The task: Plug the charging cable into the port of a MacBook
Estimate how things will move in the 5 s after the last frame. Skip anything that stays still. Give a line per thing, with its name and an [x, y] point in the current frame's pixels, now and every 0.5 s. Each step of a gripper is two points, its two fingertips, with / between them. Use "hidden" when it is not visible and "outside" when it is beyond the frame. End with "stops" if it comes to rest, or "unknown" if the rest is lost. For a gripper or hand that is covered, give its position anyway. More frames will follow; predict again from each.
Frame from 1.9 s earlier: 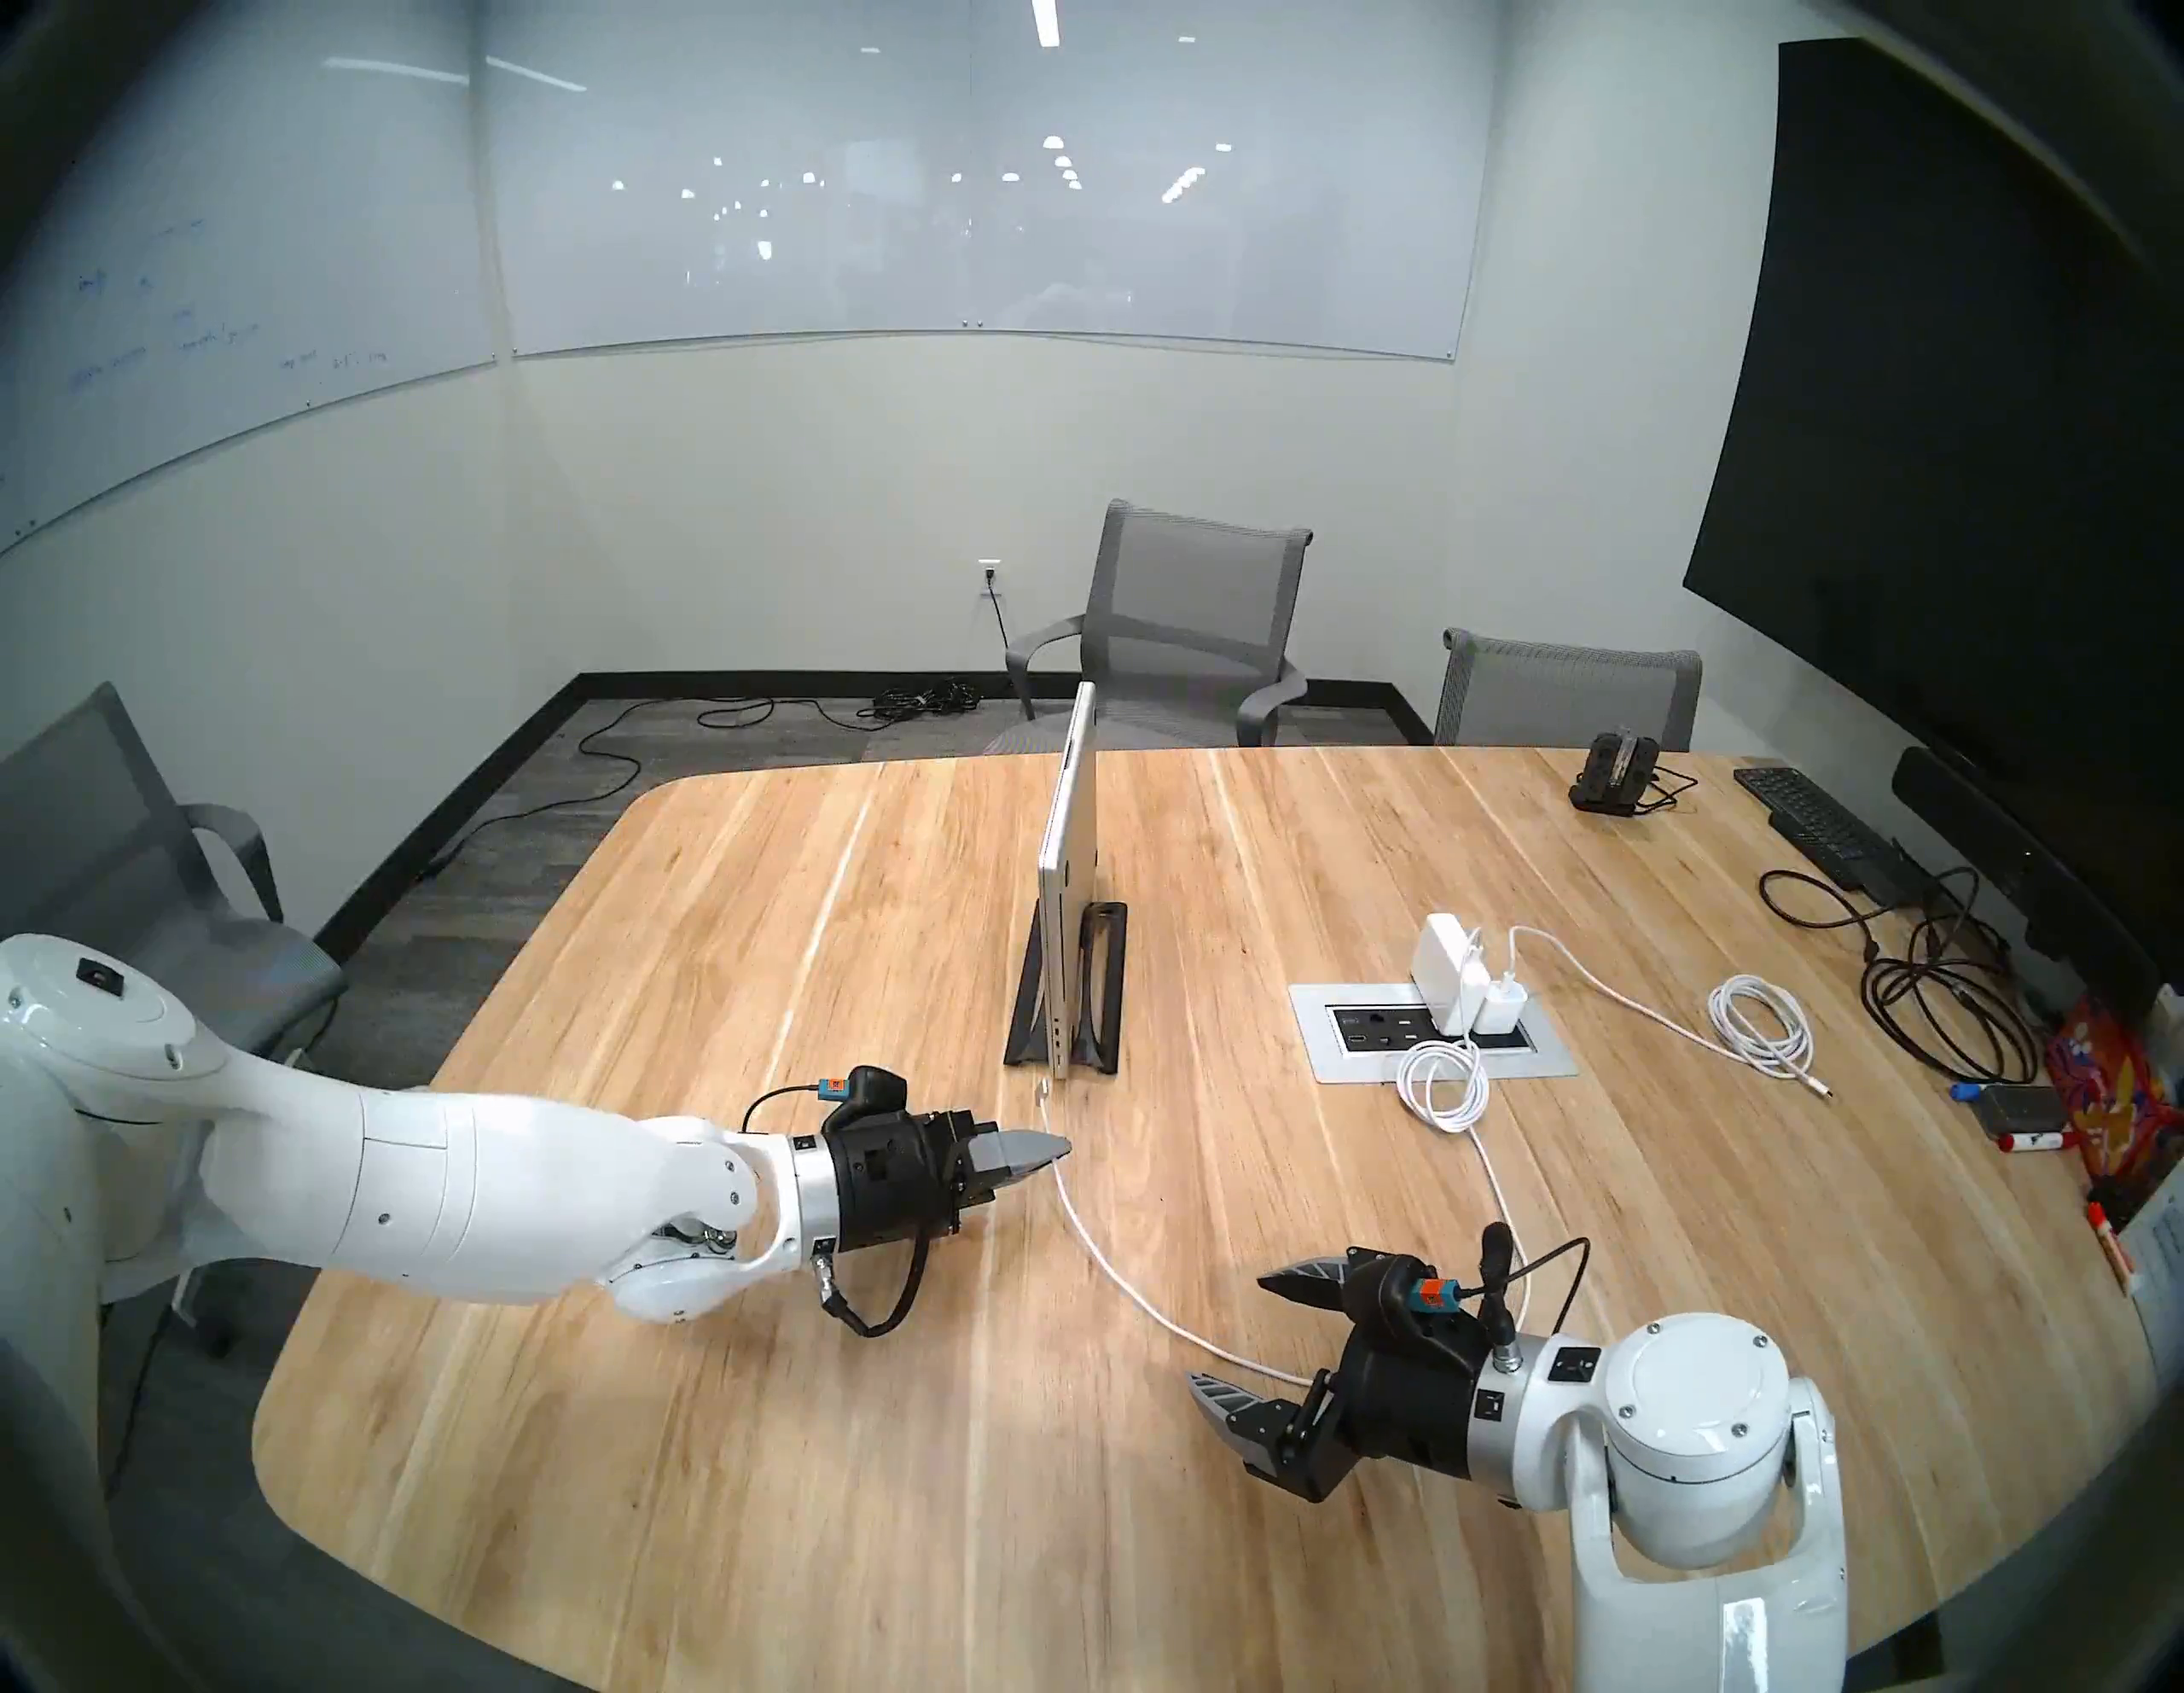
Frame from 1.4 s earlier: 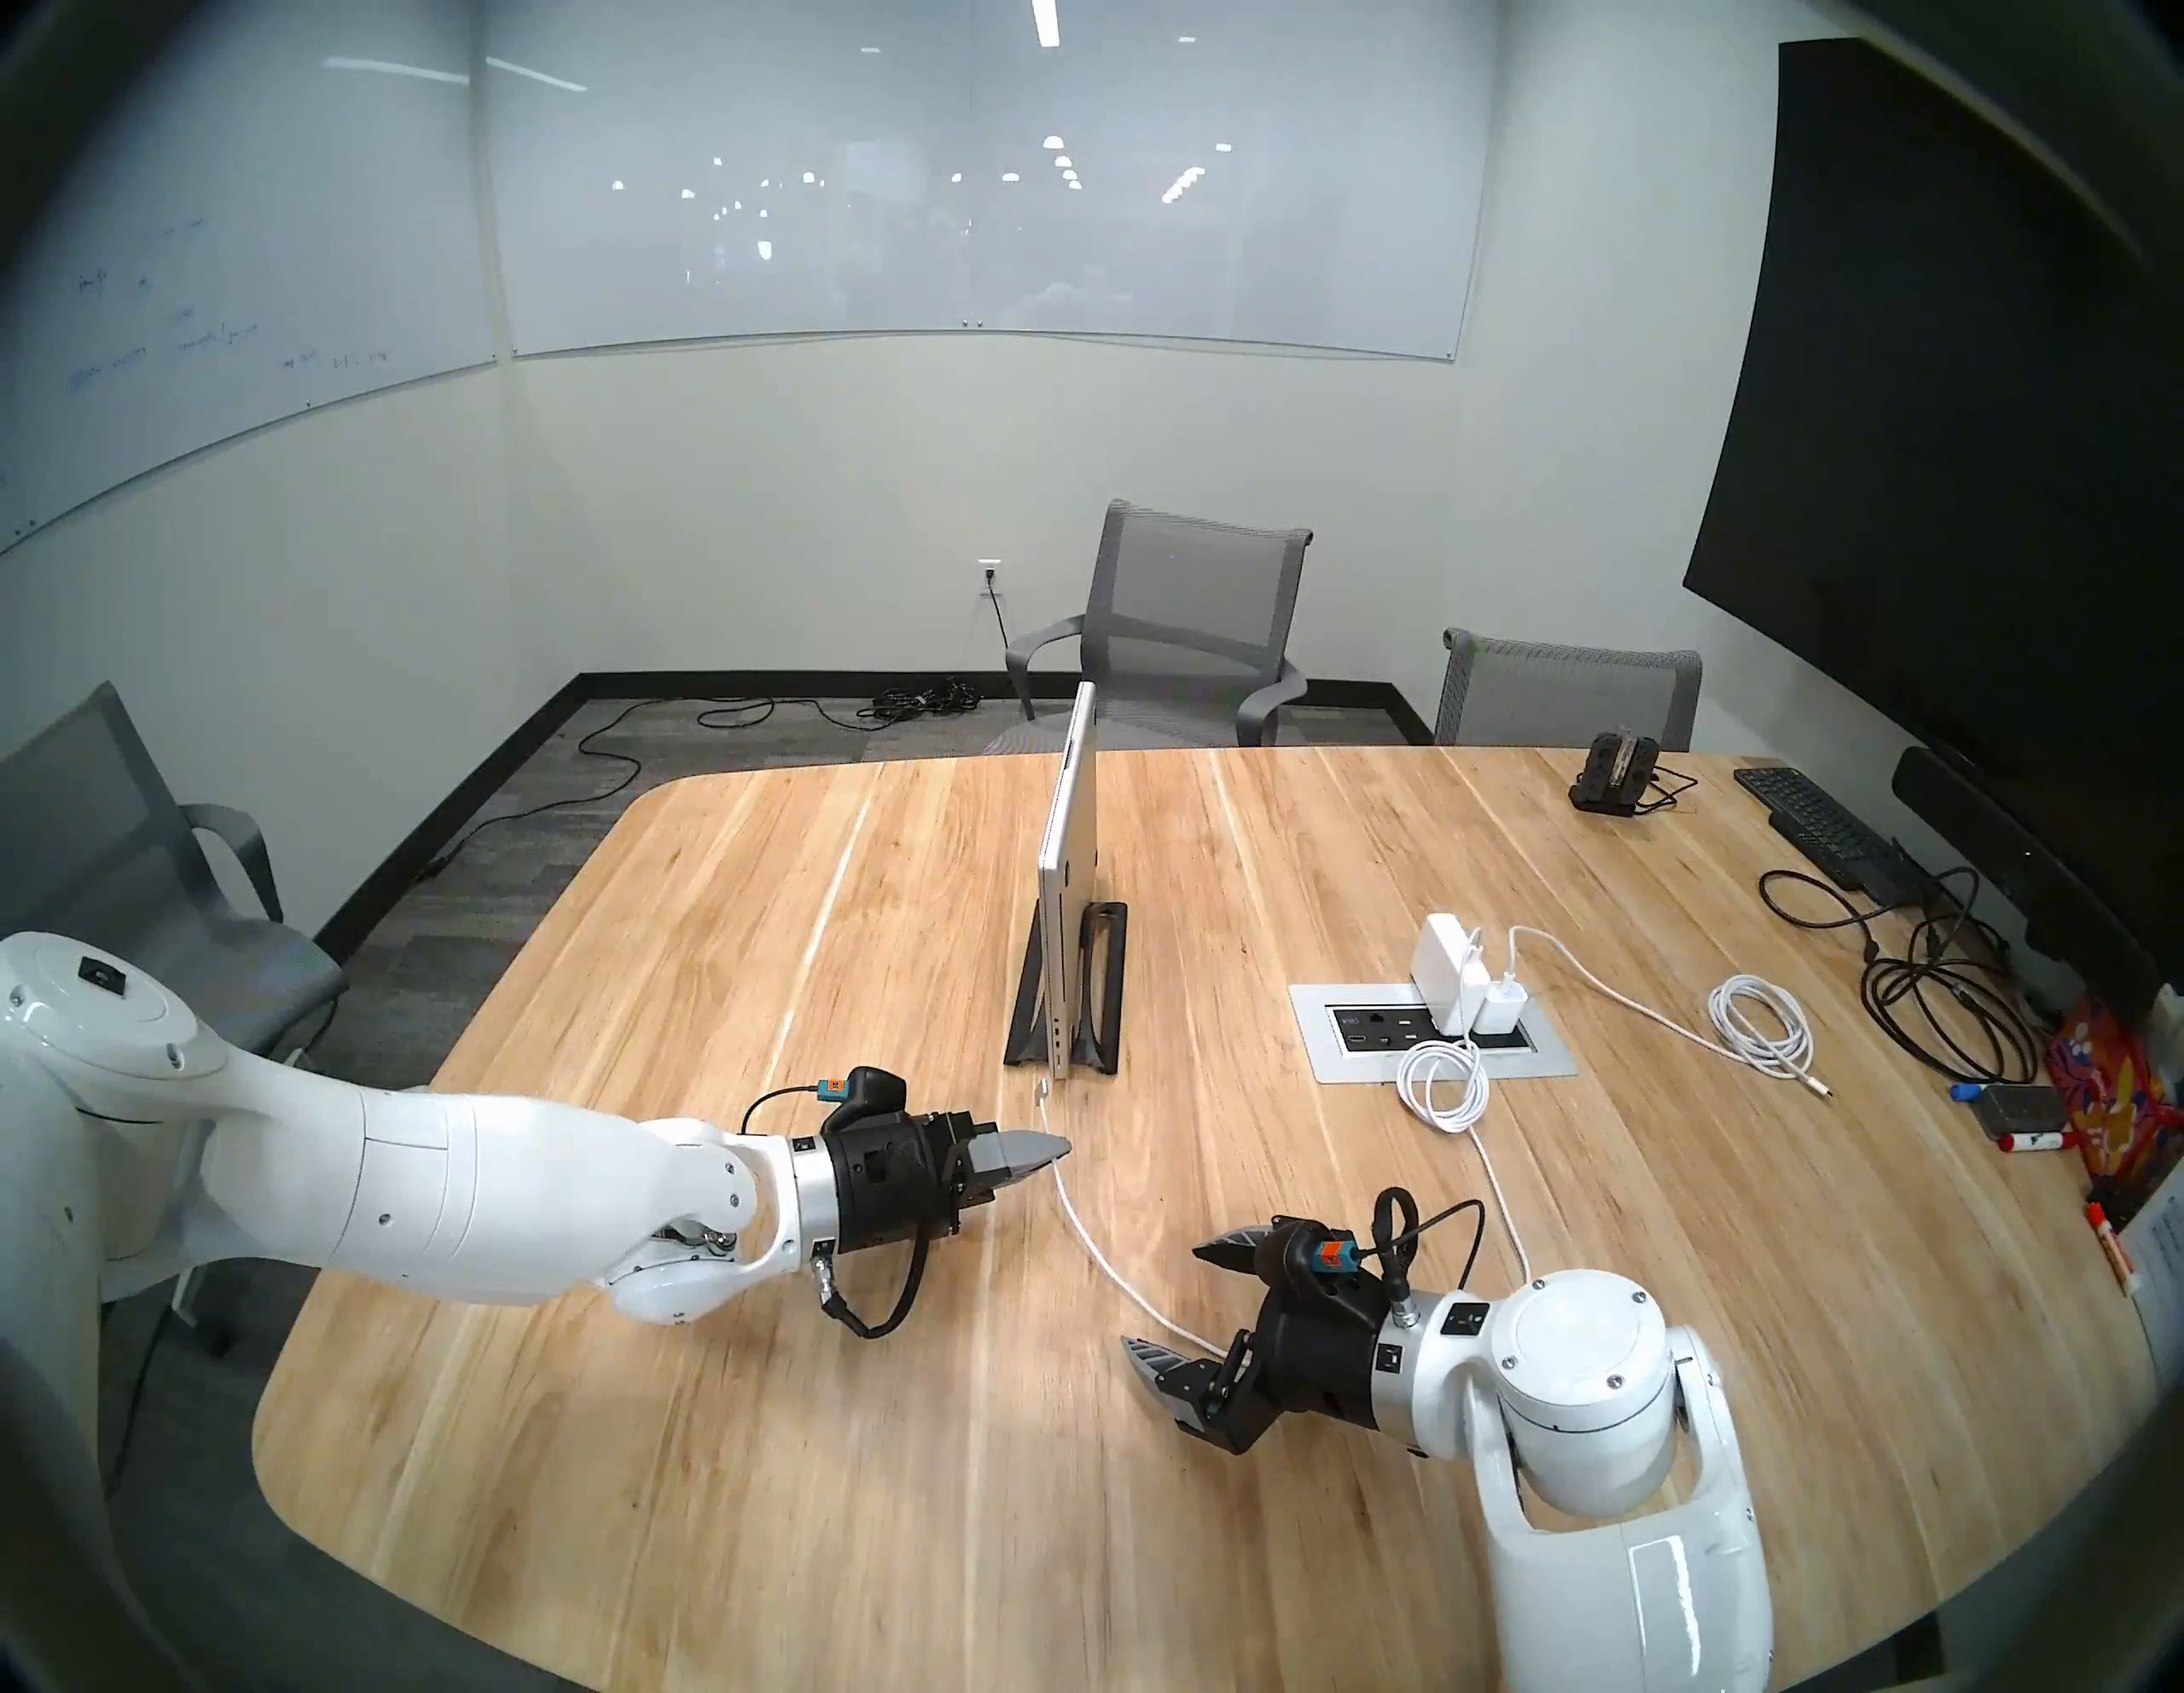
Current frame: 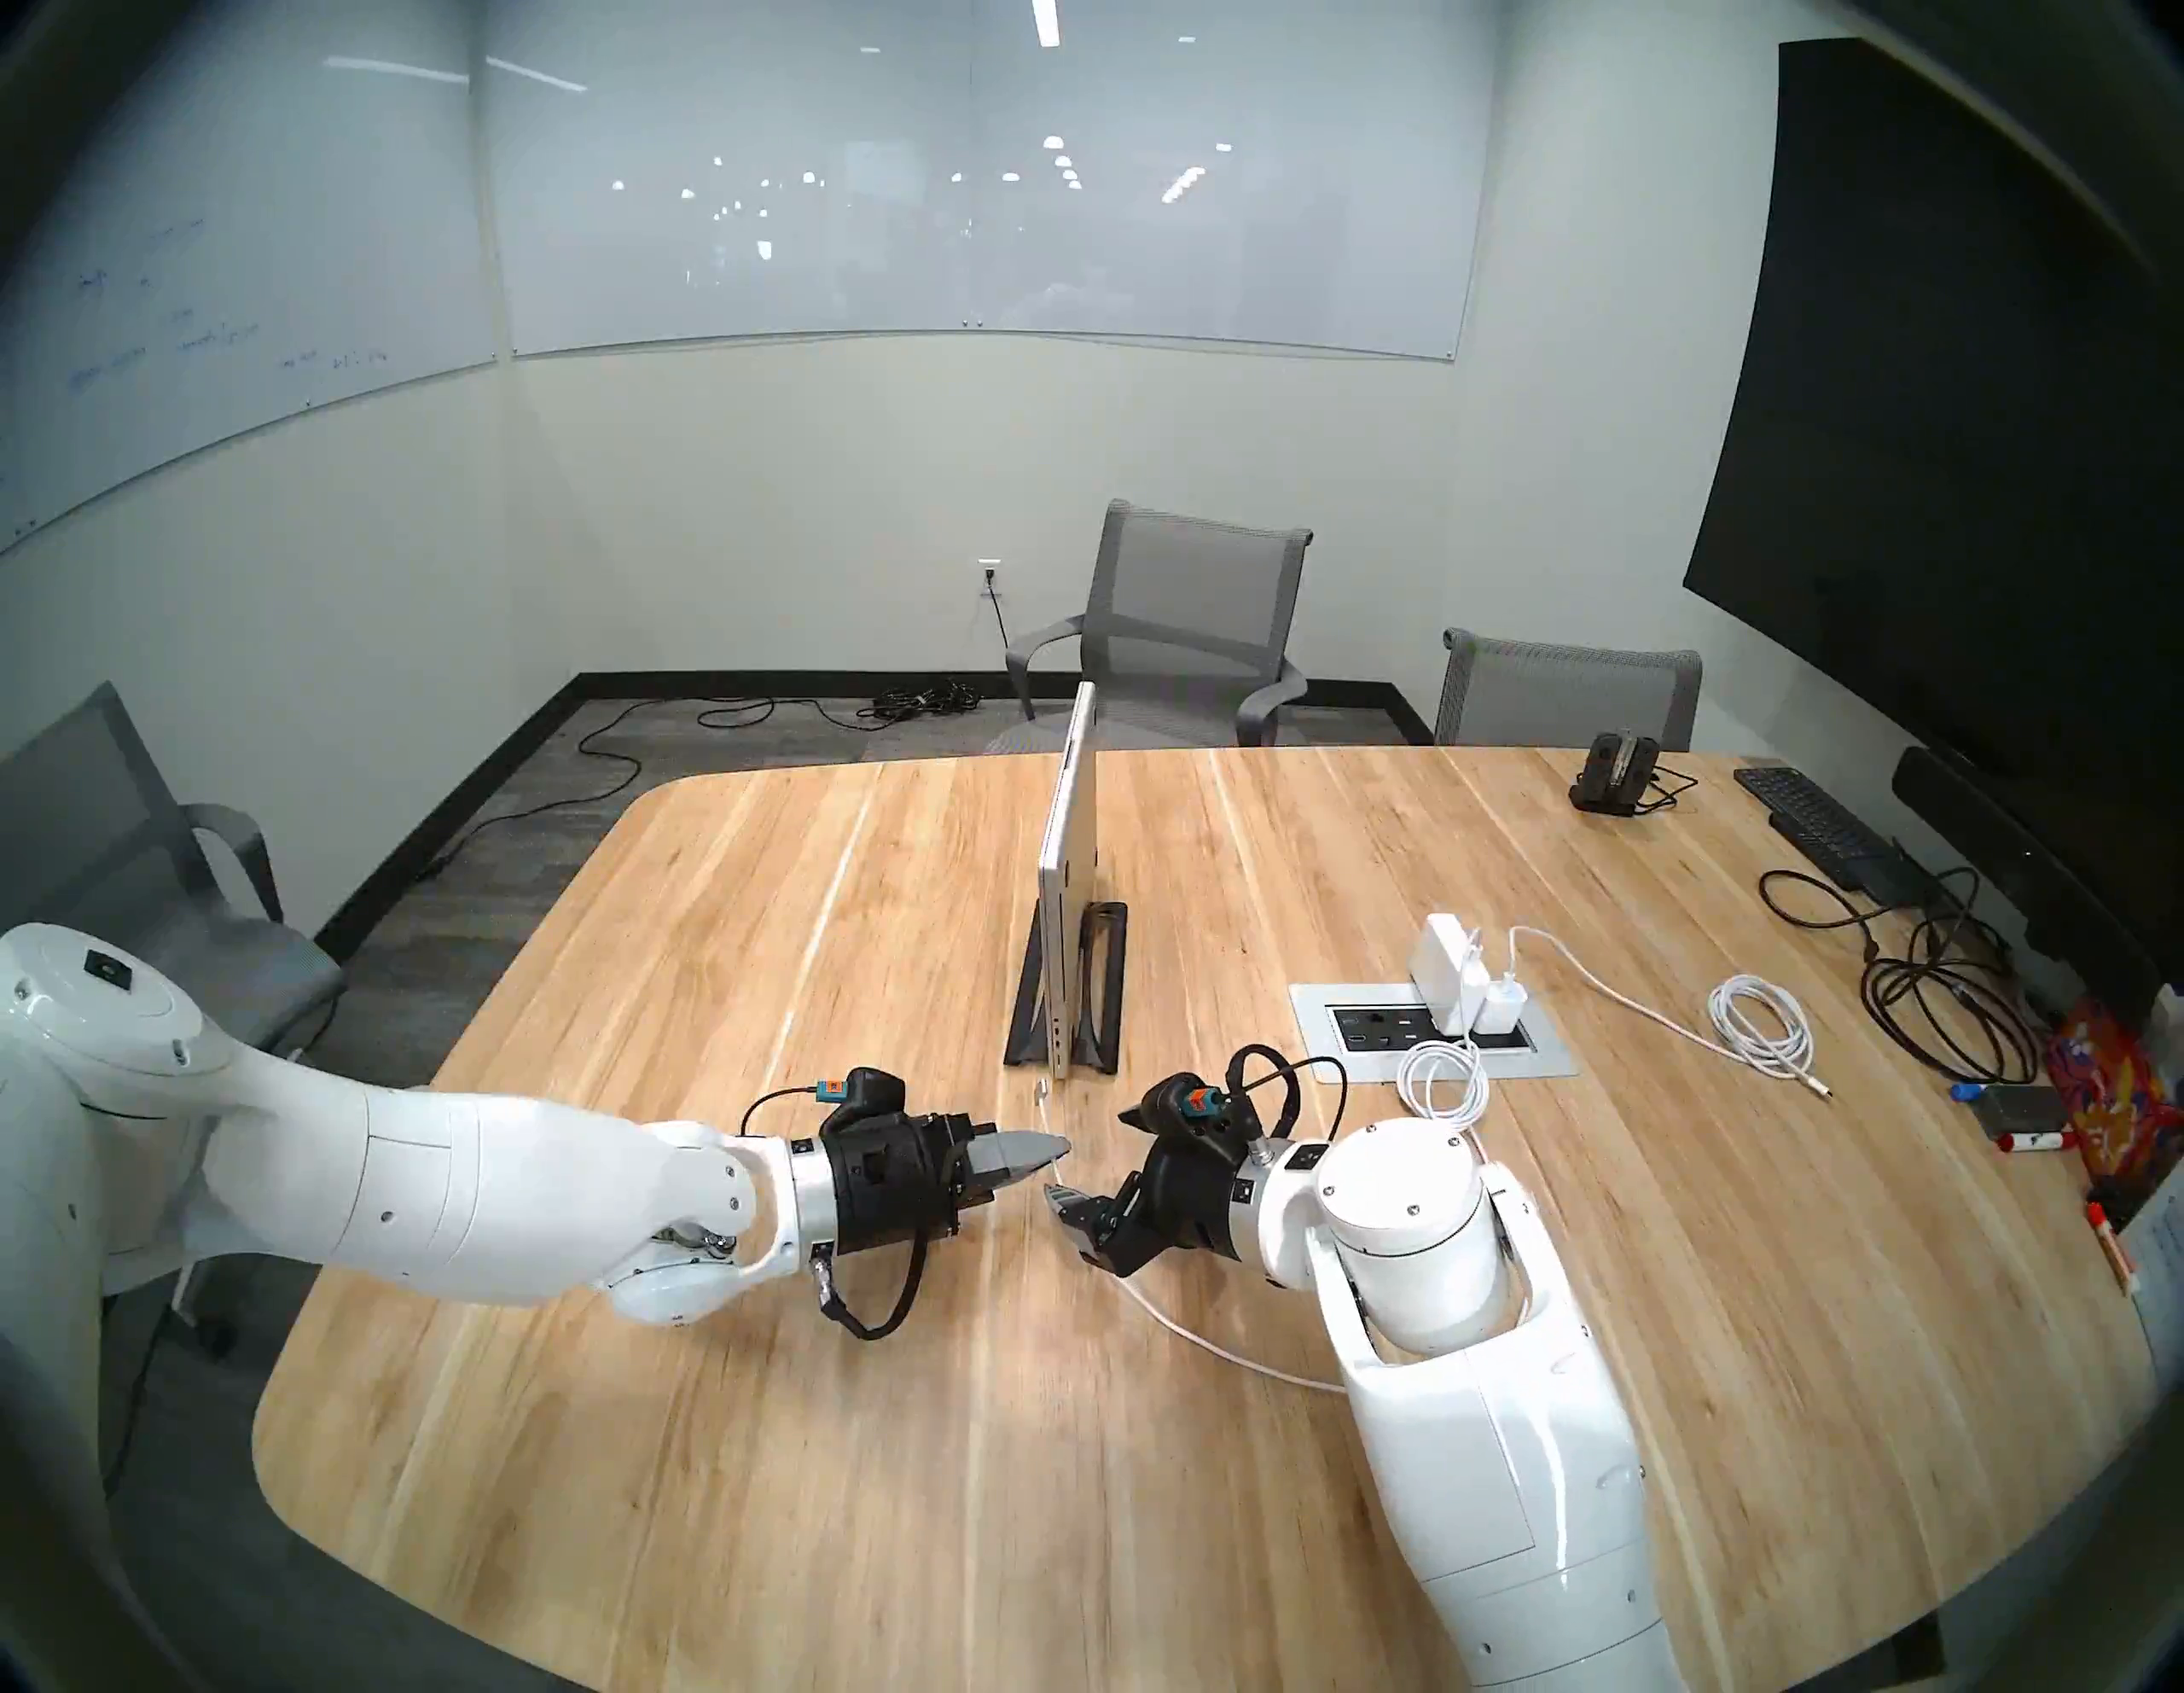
robot's right gripper: [1106, 1114]/[1036, 1184] [1100, 1111]/[1037, 1169] [1072, 1140]/[1057, 1154] [1069, 1145]/[1066, 1147] [1071, 1148]/[1068, 1151] [1073, 1150]/[1070, 1153] [1073, 1152]/[1071, 1155] [1075, 1155]/[1071, 1157] stops

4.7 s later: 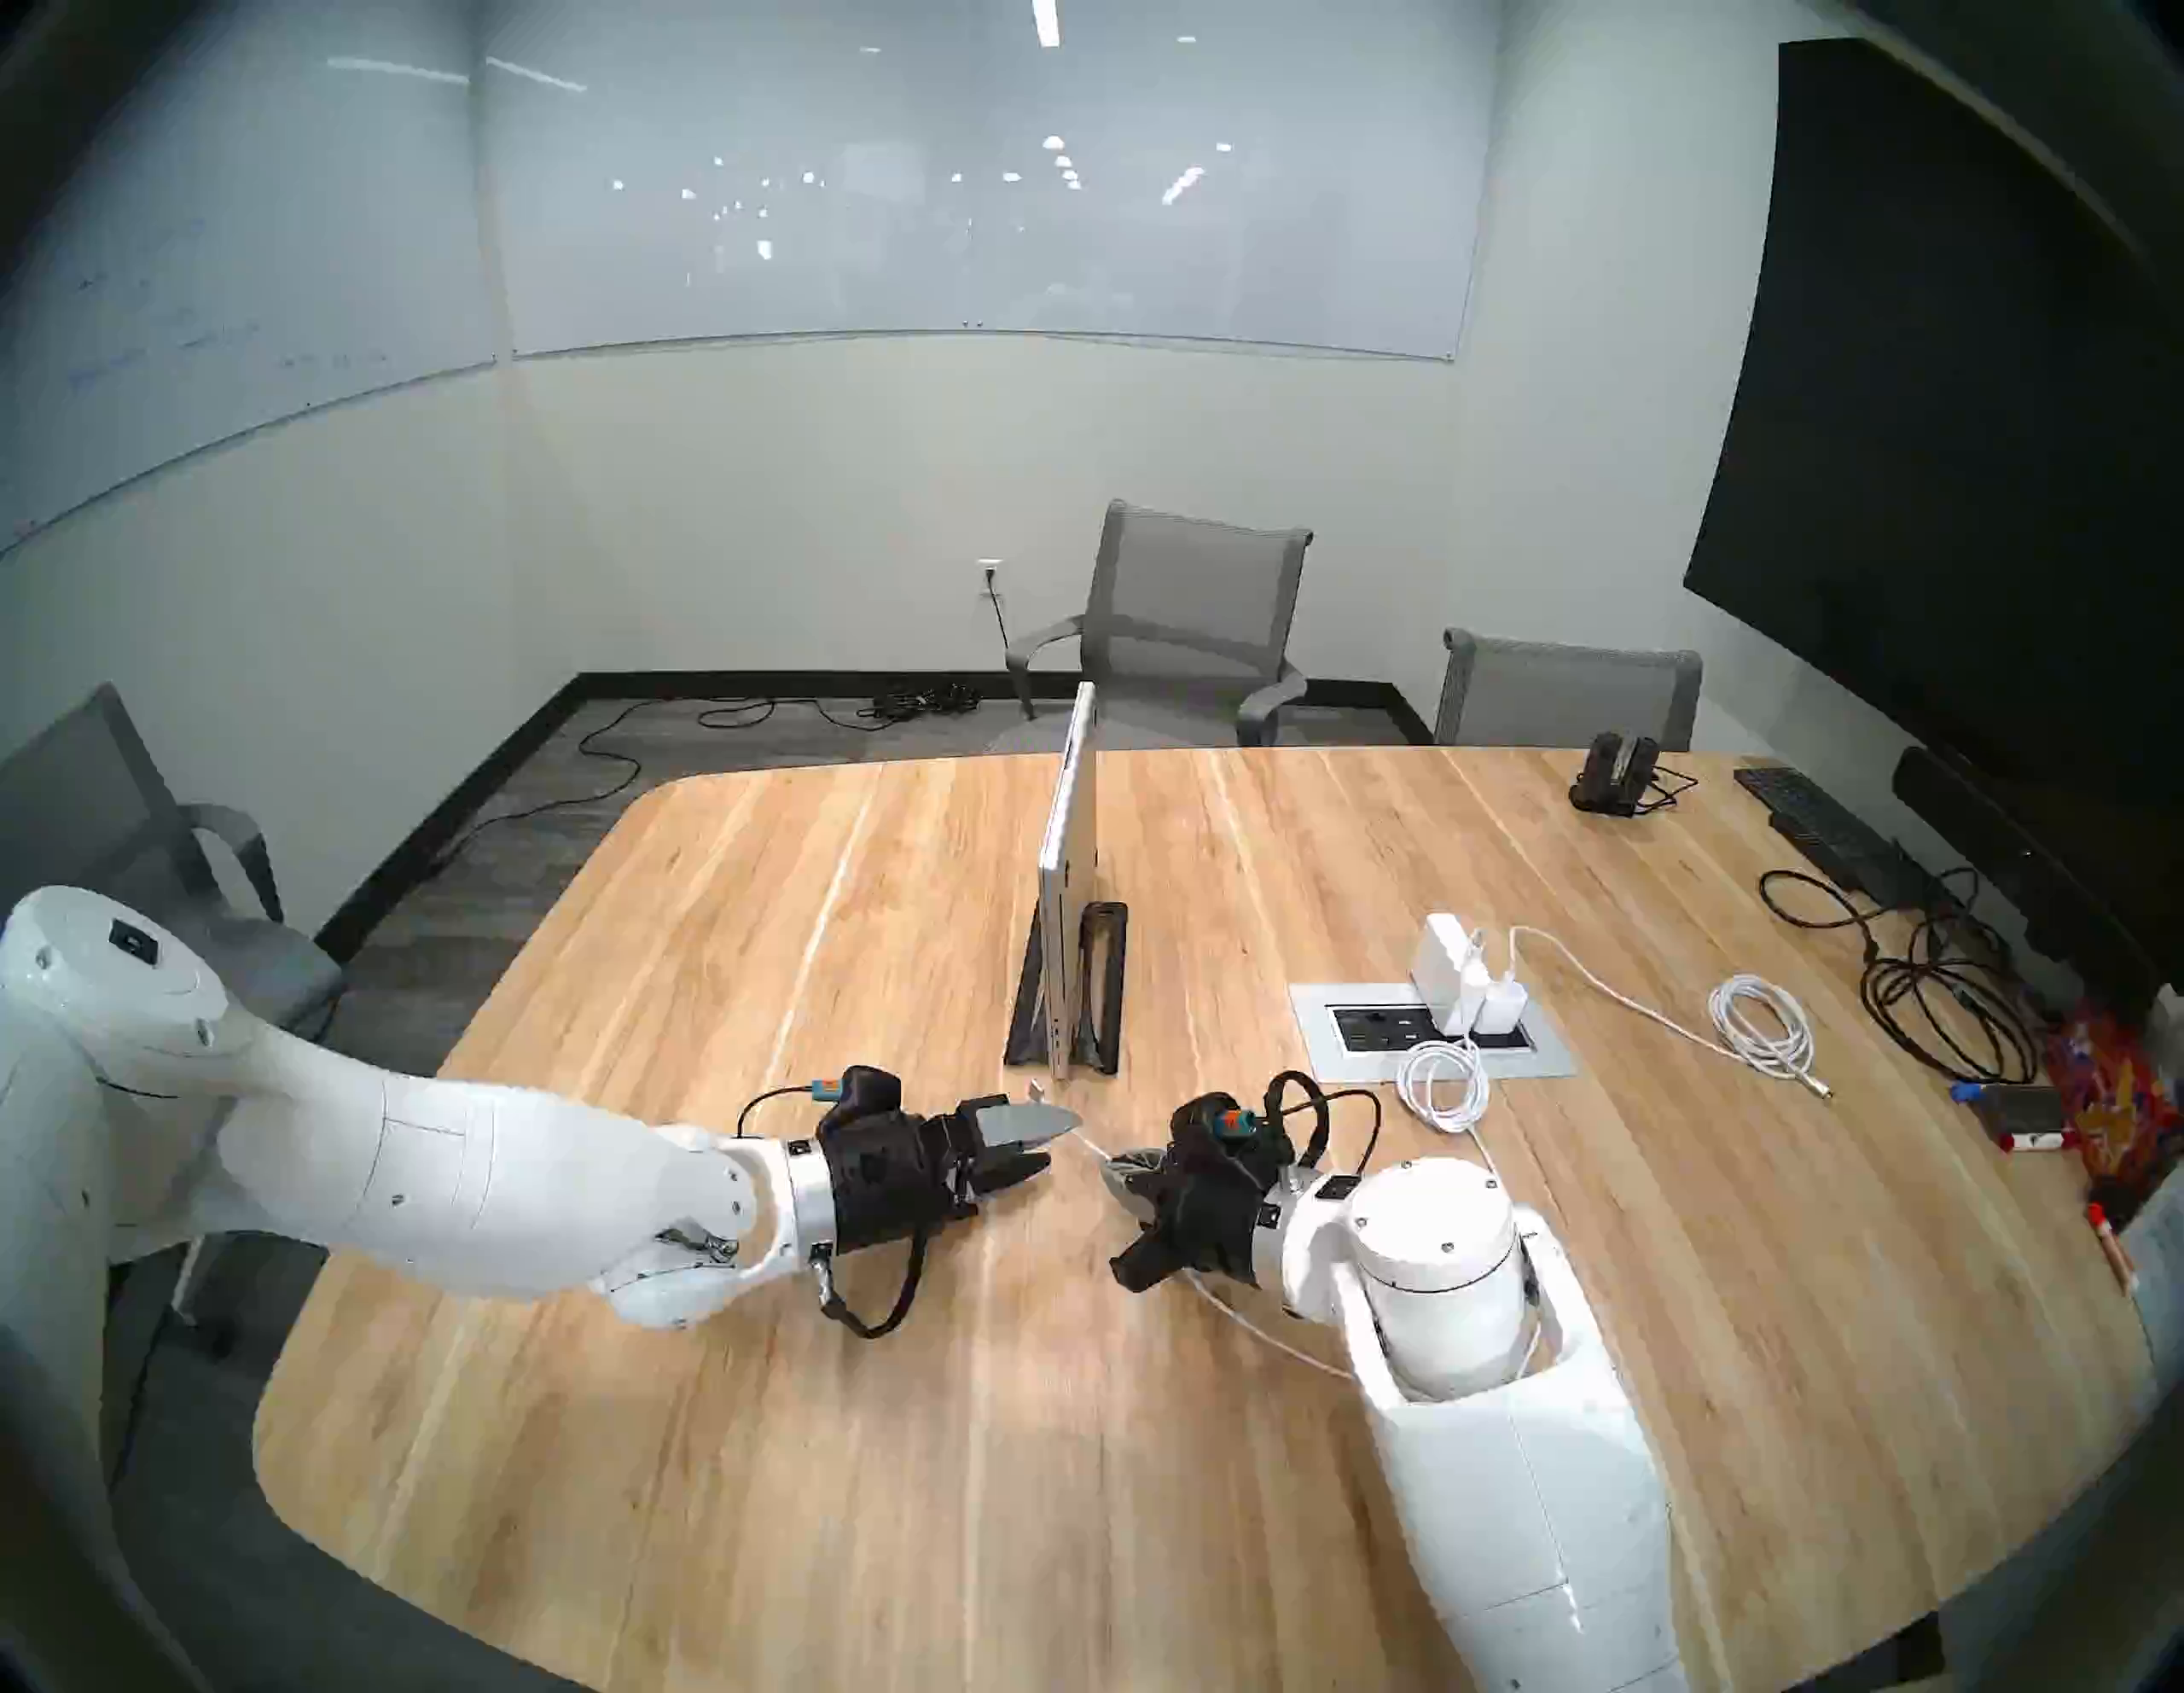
robot's left gripper: [1049, 1162]/[1081, 1124] [1027, 1155]/[1058, 1120] [925, 1149]/[959, 1141] [890, 1214]/[927, 1243] [855, 1184]/[901, 1254] [847, 1170]/[904, 1246] [839, 1153]/[901, 1231] stops

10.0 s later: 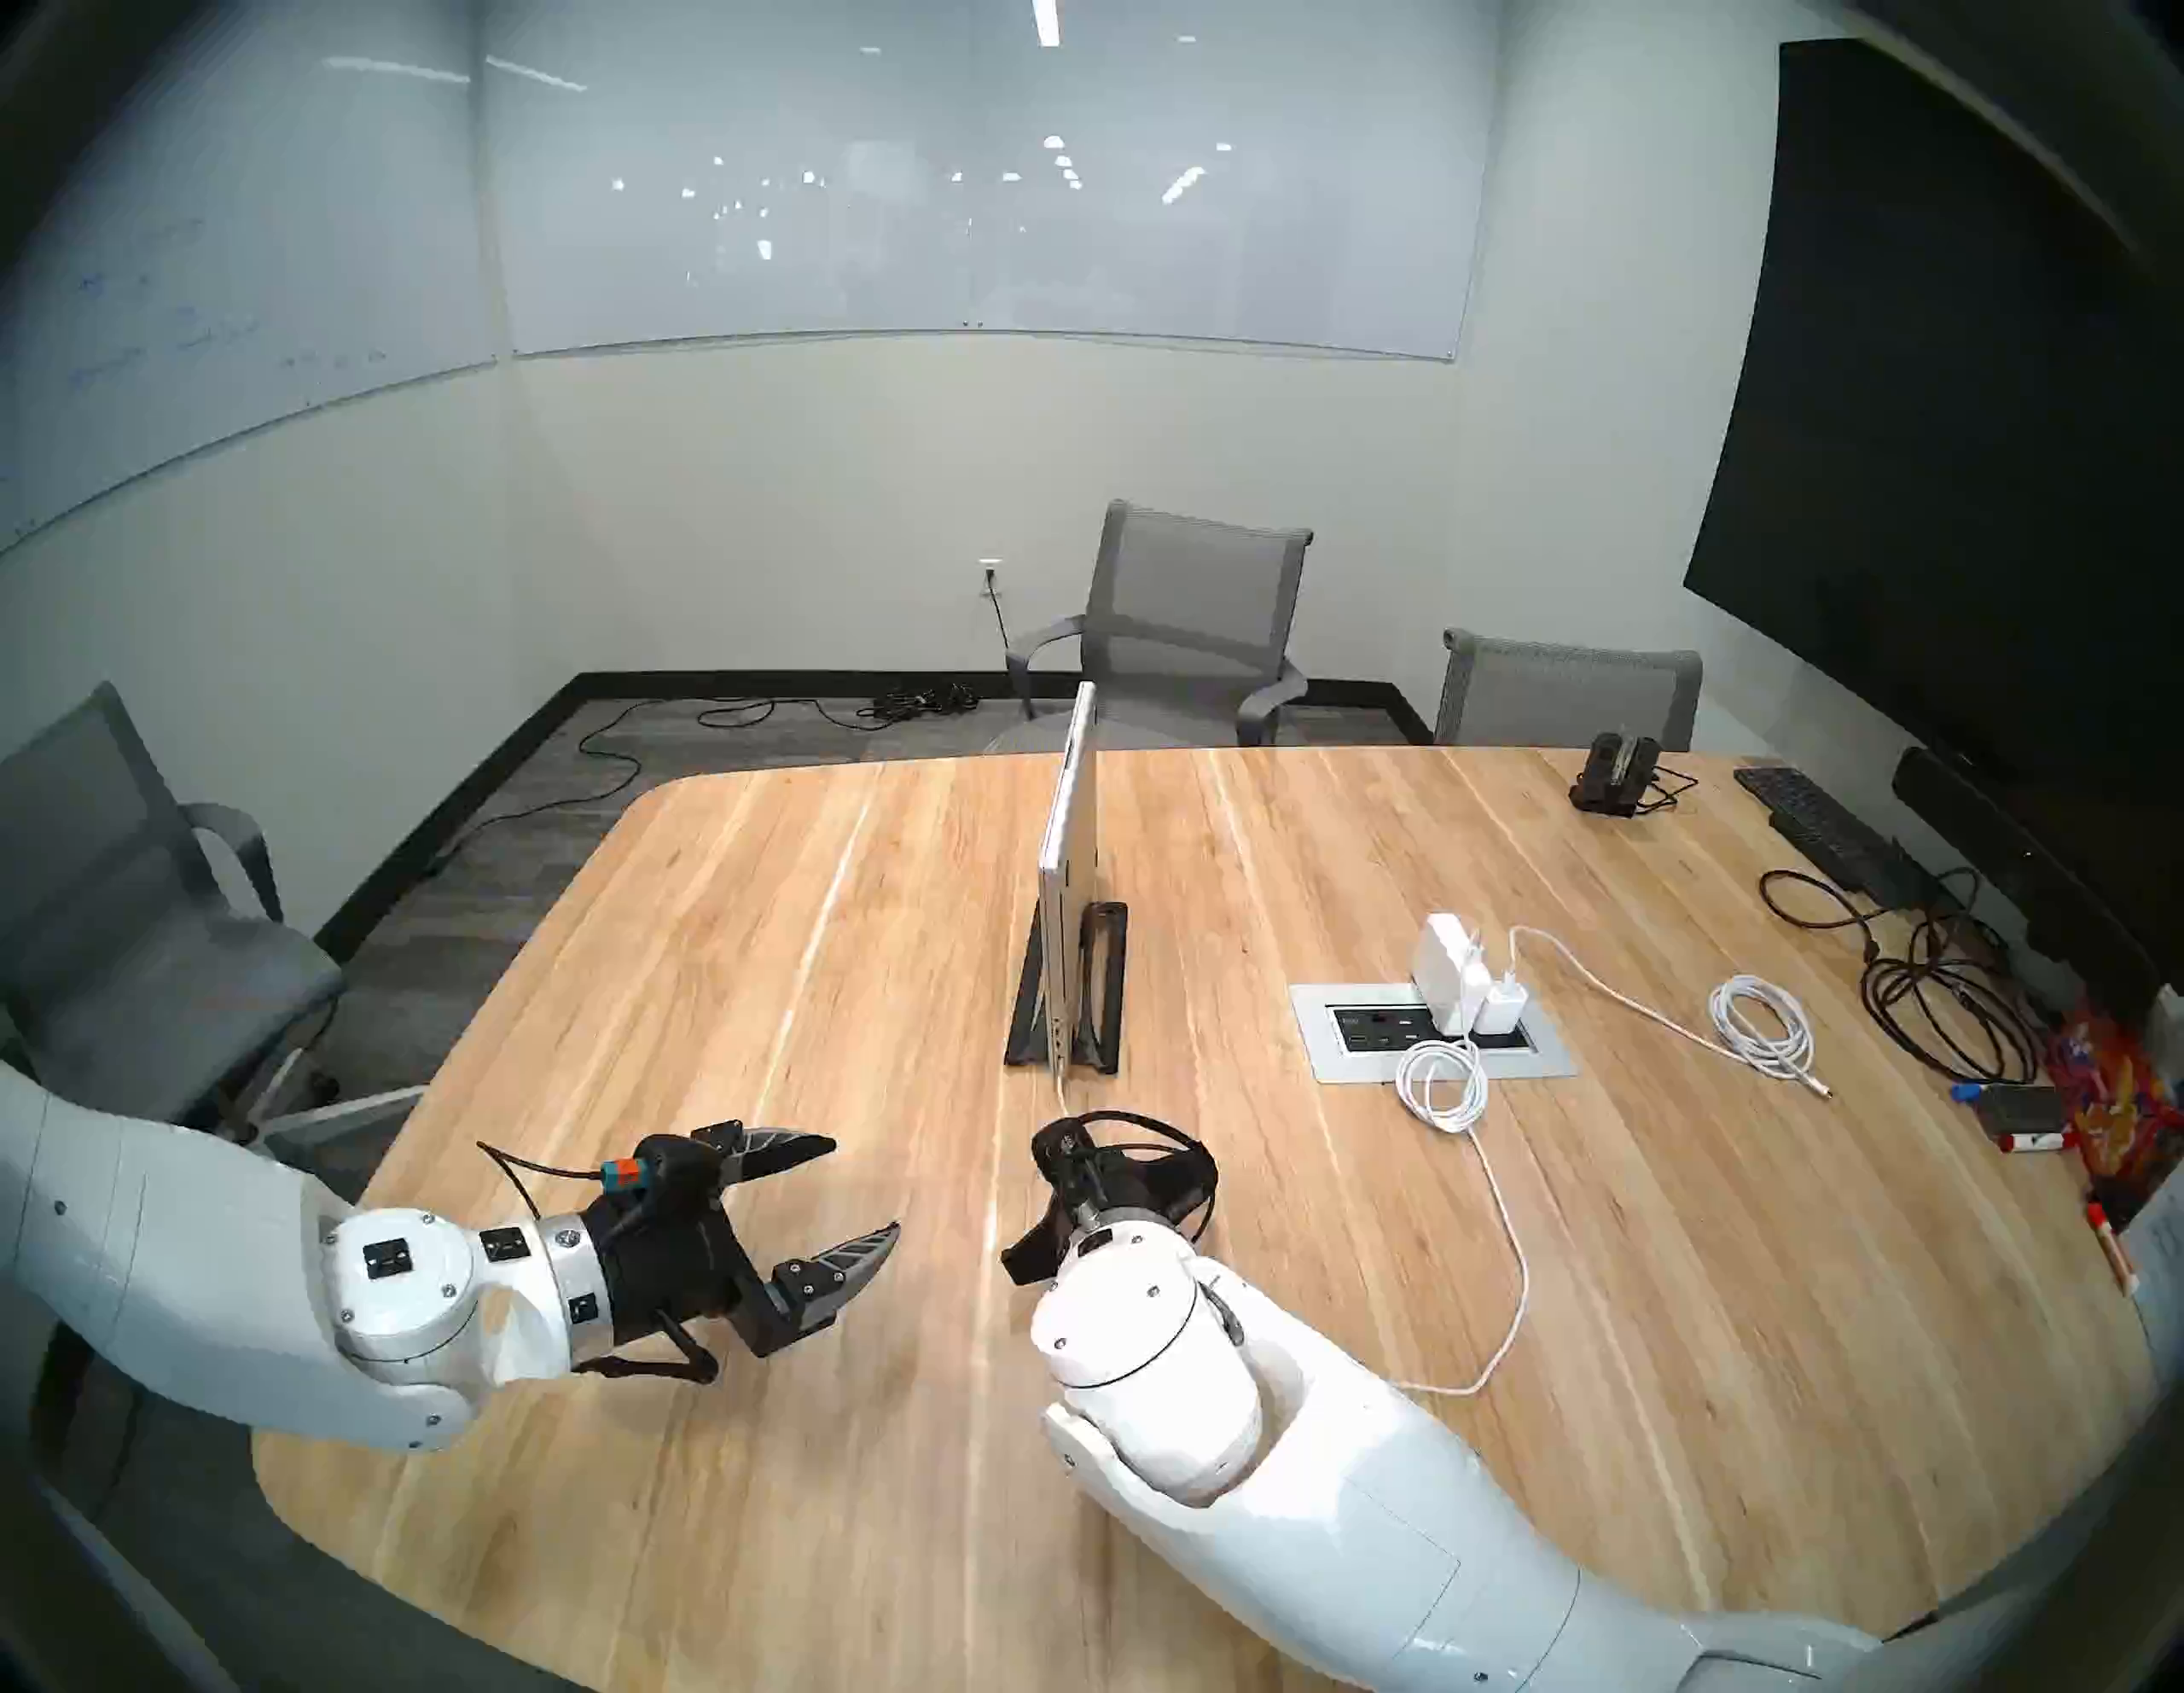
robot's right gripper: [1079, 1158]/[1075, 1160] [1084, 1155]/[1081, 1157] [1106, 1144]/[1103, 1145] [1106, 1139]/[1102, 1141] [1113, 1139]/[1110, 1141] [1119, 1138]/[1101, 1148] [1132, 1129]/[1081, 1157] [1148, 1116]/[1064, 1162] [1121, 1138]/[1089, 1155] [1116, 1128]/[1088, 1144] [1115, 1109]/[1080, 1128]

